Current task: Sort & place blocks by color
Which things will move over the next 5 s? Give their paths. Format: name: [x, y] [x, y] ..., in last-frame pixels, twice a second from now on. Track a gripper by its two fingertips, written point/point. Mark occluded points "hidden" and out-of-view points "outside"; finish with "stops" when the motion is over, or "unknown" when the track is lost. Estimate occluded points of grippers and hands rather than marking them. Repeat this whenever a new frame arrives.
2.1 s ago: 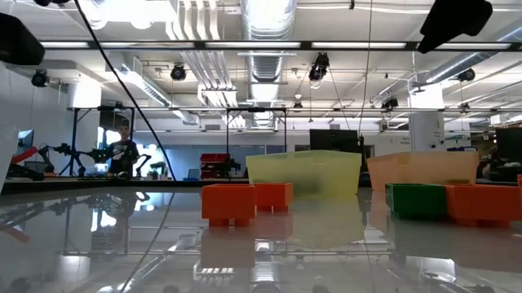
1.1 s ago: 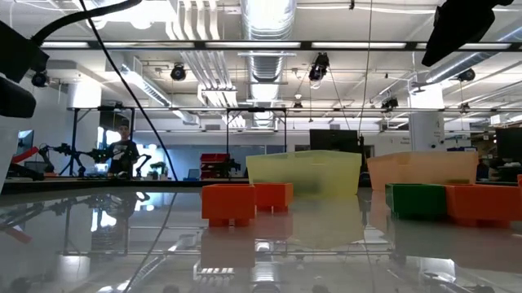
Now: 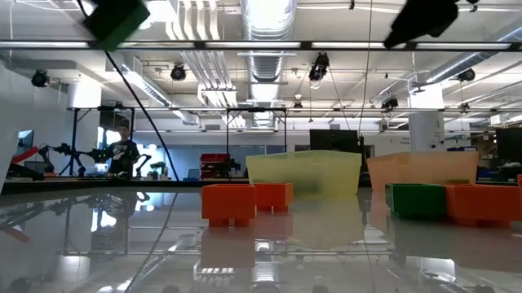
green block: [117, 20] hidden [262, 1] [278, 7] [294, 13] [311, 20] hidden hidden hidden hidden hidden
robot's left gripper: [116, 15]/[110, 12] outside outside outside outside outside [260, 2]/outside [259, 5]/outside stops
robot's right gripper: [394, 31]/[388, 45] outside outside outside outside [302, 7]/[304, 9] [407, 121]/[413, 120] [400, 127]/[416, 123] [381, 104]/[393, 111] outside outside

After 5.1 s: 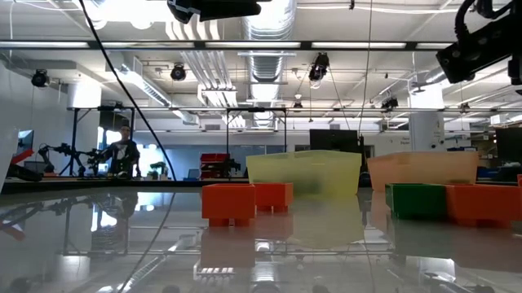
red block: [520, 189] [520, 185] [503, 140] [466, 87] [422, 48] [378, 9] [368, 0] [366, 0] [362, 0] [190, 5] hidden
robot's left gripper: [258, 8]/outside [258, 8]/outside [259, 4]/outside outside outside outside outside outside outside outside outside
robot's right gripper: outside outside outside [416, 63]/[416, 69] outside outside outside outside outside outside/[372, 3] outside/[369, 20]

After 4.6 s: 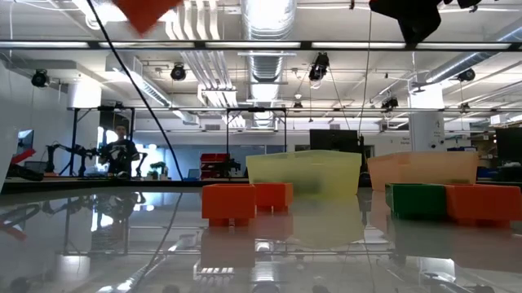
robot's left gripper: outside outside outside outside [197, 28]/outside [217, 104]/[182, 94] [260, 126]/[215, 133] [287, 132]/[246, 142] [281, 129]/[240, 139] [282, 137]/[210, 155] [285, 166]/[210, 184]
robot's right gripper: outside/[372, 4] outside/[369, 23] outside/[369, 23] outside/[367, 25] outside/[366, 27] outside/[367, 27] outside/[367, 27] outside/[366, 27] outside/[365, 29] stops

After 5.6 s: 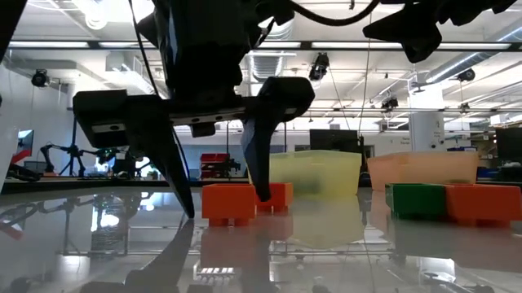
red block: [228, 204] [233, 203] [220, 95] [90, 41] hidden hidden hidden hidden hidden hidden hidden
robot's left gripper: [263, 200]/[201, 215] [247, 202]/[216, 210] [251, 106]/[220, 107] [105, 45]/[69, 22] outside outside outside [119, 68]/[81, 49] [234, 69]/[223, 61] [284, 143]/[280, 140] [290, 175]/[286, 180]
robot's right gripper: [378, 1]/[365, 31] [377, 1]/[364, 31] [378, 2]/[365, 32] [378, 3]/[364, 32] [378, 4]/[364, 31] [378, 4]/[364, 31] [378, 4]/[364, 31] [372, 7]/[359, 34] [369, 36]/[357, 59] [374, 44]/[362, 65] [374, 44]/[362, 65]

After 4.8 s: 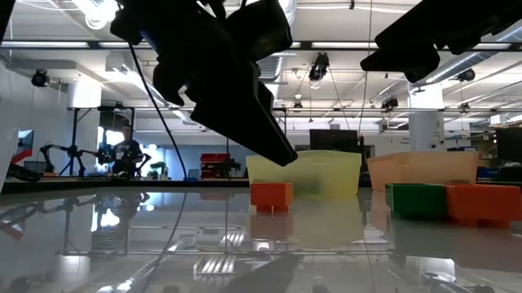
small red block: [272, 196] [272, 196] [232, 171] [159, 123] [85, 75] hidden hidden hidden hidden hidden hidden
robot's left gripper: [294, 157]/[291, 159] [286, 190]/[282, 196] [284, 193]/[282, 196] [262, 112]/[256, 106] [116, 81]/[102, 68] outside outside outside [28, 96]/outside [159, 54]/[145, 52] [173, 48]/[167, 49]
robot's right gripper: [374, 44]/[362, 65] [374, 44]/[362, 66] [374, 42]/[362, 64] [374, 43]/[362, 65] [374, 44]/[362, 66] [374, 45]/[362, 67] [376, 51]/[364, 71] [376, 50]/[365, 72] [377, 48]/[366, 70] [389, 66]/[383, 72] [385, 142]/[385, 142]

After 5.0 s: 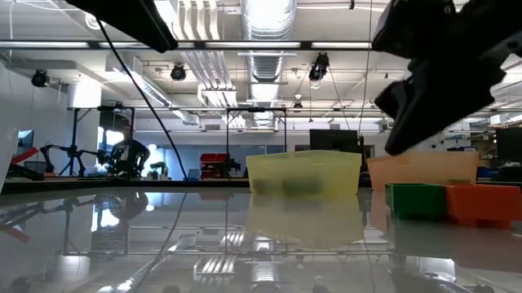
green block: [418, 201] [360, 197] [353, 197] [352, 197] [351, 197] [349, 198] [338, 163] [375, 122] [396, 155] [416, 187] [416, 187]
robot's left gripper: [174, 48]/[167, 49] [177, 46]/[171, 46] [178, 48]/[173, 48] [180, 47]/[175, 46] [183, 51]/[180, 51] [185, 52]/[182, 53] [186, 52]/[183, 52] [189, 52]/[188, 52] [191, 53]/[190, 53] [192, 54]/[192, 55] [200, 52]/[202, 49]
robot's right gripper: [387, 149]/[387, 149] [347, 182]/[347, 182] [347, 144]/[345, 144] [370, 168]/[332, 156] [367, 197]/[324, 182] [364, 206]/[335, 200] [351, 170]/[339, 170] [379, 126]/[382, 125] [408, 148]/[418, 149] [400, 157]/[417, 158] [380, 121]/[394, 126]

